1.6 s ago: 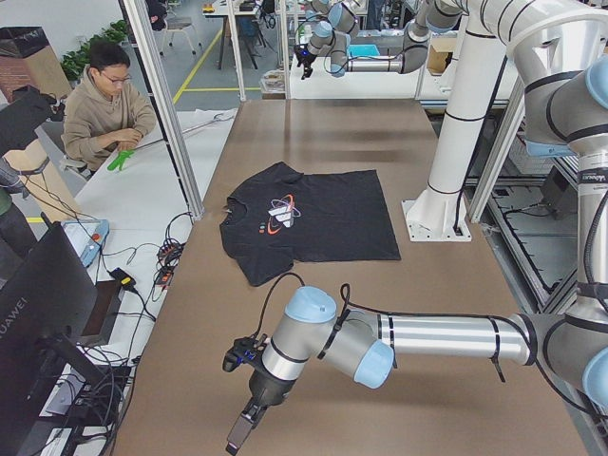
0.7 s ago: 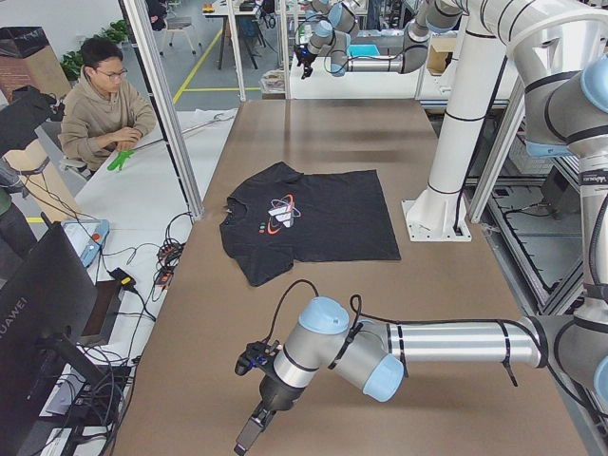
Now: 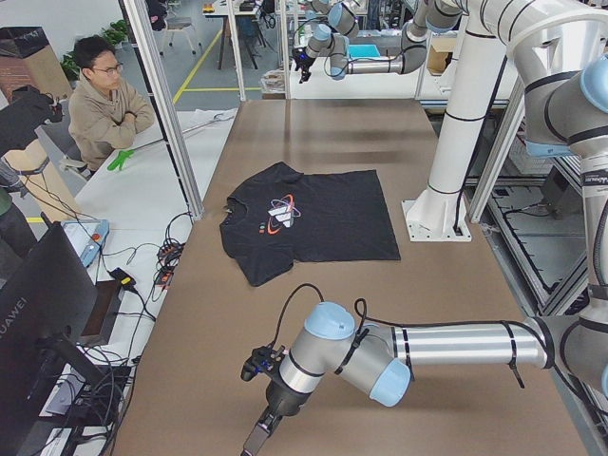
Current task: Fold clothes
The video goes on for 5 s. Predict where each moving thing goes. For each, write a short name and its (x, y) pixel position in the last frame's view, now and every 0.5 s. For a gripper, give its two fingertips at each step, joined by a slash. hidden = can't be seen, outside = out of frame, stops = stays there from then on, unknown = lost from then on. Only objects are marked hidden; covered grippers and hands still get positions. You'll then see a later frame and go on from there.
left gripper: (244, 454)/(247, 454) (245, 454)/(247, 451) (245, 454)/(248, 447) (245, 452)/(248, 446) (245, 451)/(248, 445) (245, 451)/(248, 445) (245, 451)/(248, 445) (245, 452)/(248, 445) (246, 452)/(249, 446) (246, 452)/(249, 445) (246, 430)/(249, 424)
right gripper: (300, 83)/(303, 81) (292, 114)/(294, 111) (284, 143)/(286, 141) (281, 155)/(283, 152) (279, 163)/(281, 160) (279, 163)/(281, 161) (279, 163)/(280, 162) (279, 163)/(281, 162) (280, 164)/(282, 163) (277, 172)/(279, 172) (276, 179)/(278, 178)

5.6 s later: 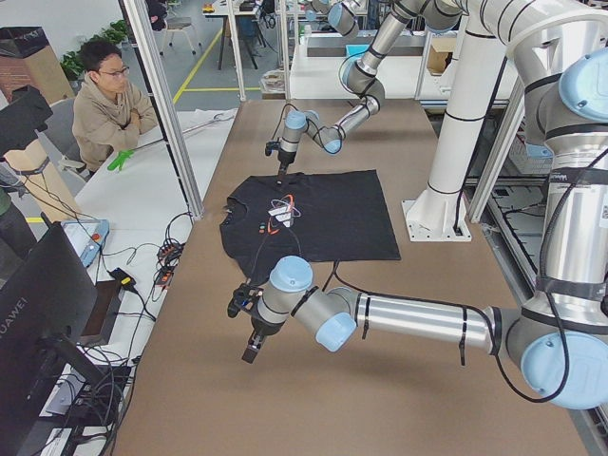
left gripper: (246, 362)/(249, 356) (247, 334)/(250, 328) (249, 306)/(251, 300) (248, 297)/(250, 292) (248, 293)/(249, 289) (248, 284)/(250, 281) (254, 259)/(256, 256) (259, 239)/(261, 236) (265, 225)/(267, 221) (280, 226)/(282, 222) (296, 231)/(298, 226)
right gripper: (278, 185)/(280, 183) (281, 184)/(282, 182) (283, 183)/(285, 180) (283, 182)/(285, 180) (283, 182)/(285, 180) (283, 182)/(285, 180) (283, 182)/(285, 180) (283, 182)/(285, 180) (283, 182)/(285, 180) (290, 184)/(292, 181) (298, 185)/(300, 182)

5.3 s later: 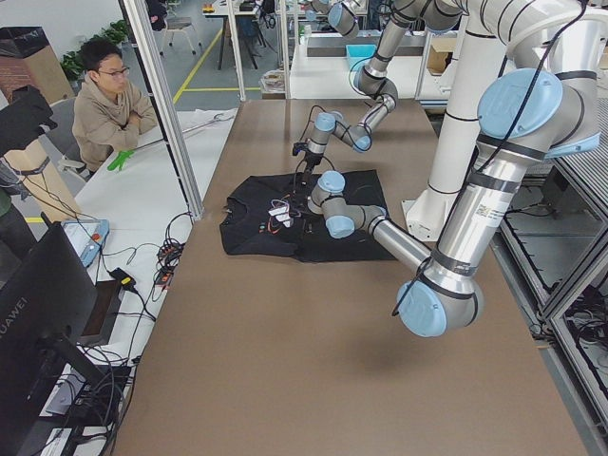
left gripper: (306, 234)/(308, 228) (319, 238)/(320, 232) (332, 242)/(333, 236) (340, 244)/(341, 238) (343, 246)/(345, 240) (367, 255)/(368, 249) (388, 261)/(388, 255) (398, 262)/(398, 257) (399, 260)/(399, 255) (400, 257)/(400, 254) (399, 253)/(400, 250)
right gripper: (303, 186)/(305, 183) (331, 180)/(333, 177) (359, 173)/(361, 170) (377, 169)/(379, 167) stops

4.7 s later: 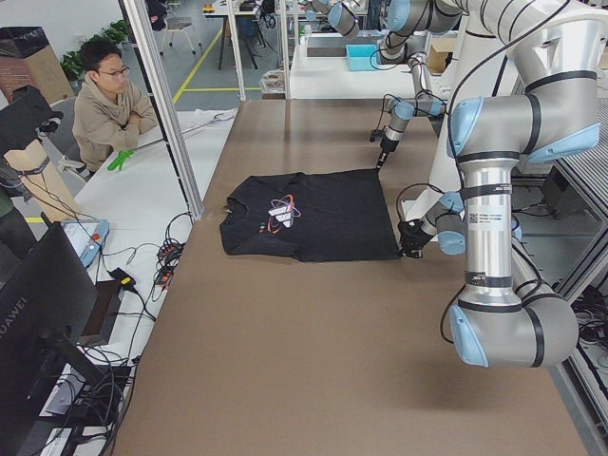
black printed T-shirt: (309, 217) (310, 217) (306, 218) (302, 219) (297, 219) (289, 219) (281, 218) (276, 218) stops
left gripper: (400, 256)/(400, 254) (398, 251)/(399, 248) (377, 243)/(378, 240) (357, 236)/(358, 233) (335, 230)/(336, 227) (311, 231)/(313, 228) (287, 232)/(289, 229) (264, 235)/(266, 232) (247, 242)/(249, 239) (237, 247)/(239, 245) (235, 251)/(237, 248)
right gripper: (376, 170)/(378, 169) (379, 168)/(380, 167) (366, 164)/(368, 163) (354, 161)/(355, 160) (339, 157)/(341, 156) (313, 152)/(315, 151) (287, 147)/(289, 146) (274, 149)/(275, 148) (269, 156)/(271, 155) (267, 160)/(269, 159) (276, 164)/(277, 162)

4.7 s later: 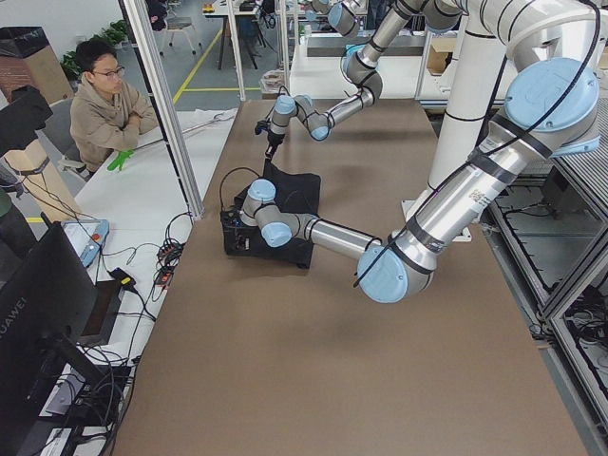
black printed T-shirt: (273, 218) (272, 218) (272, 219) (272, 219) (272, 219) (272, 219) (281, 219) (304, 214) (326, 209) (340, 206) (340, 206)
left gripper: (235, 249)/(237, 246) (235, 253)/(237, 249) (235, 257)/(237, 252) (236, 260)/(237, 254) (236, 258)/(237, 252) (236, 256)/(237, 251) (236, 256)/(237, 250) (243, 253)/(244, 247) (252, 249)/(254, 243) (271, 248)/(272, 243) (306, 254)/(307, 249)
right gripper: (267, 161)/(269, 160) (280, 165)/(282, 164) (294, 170)/(296, 168) (306, 175)/(308, 172) (312, 178)/(313, 176) (317, 177)/(318, 176) (328, 171)/(330, 170) (354, 168)/(356, 166) (377, 166)/(379, 164) (386, 166)/(389, 163) (371, 168)/(374, 166)

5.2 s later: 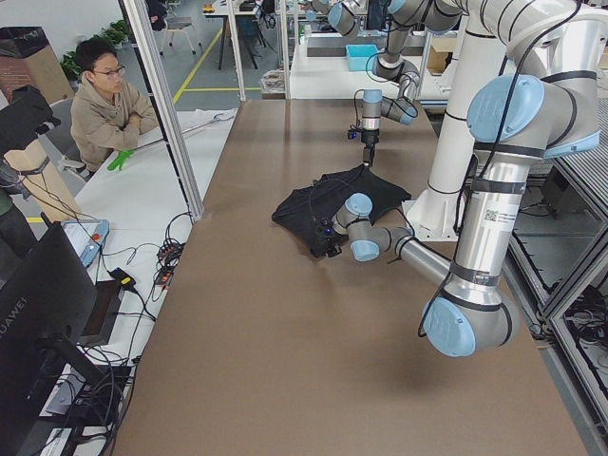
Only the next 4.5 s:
black printed T-shirt: (340, 206) (340, 207) (339, 207) (331, 210) (322, 214) (310, 217) (298, 219) stops
left gripper: (317, 256)/(318, 251) (316, 256)/(316, 252) (314, 256)/(315, 253) (289, 252)/(290, 249) (260, 247)/(262, 244) (247, 236)/(249, 233) (236, 225)/(237, 222) (236, 224)/(237, 220) (240, 226)/(241, 222) (244, 229)/(245, 223)
right gripper: (366, 168)/(370, 166) (361, 170)/(365, 168) (356, 173)/(360, 171) (354, 174)/(357, 172) (352, 175)/(355, 173) (350, 178)/(353, 175) (348, 181)/(351, 178) (351, 188)/(353, 185) (355, 198)/(357, 194) (359, 207)/(361, 203)

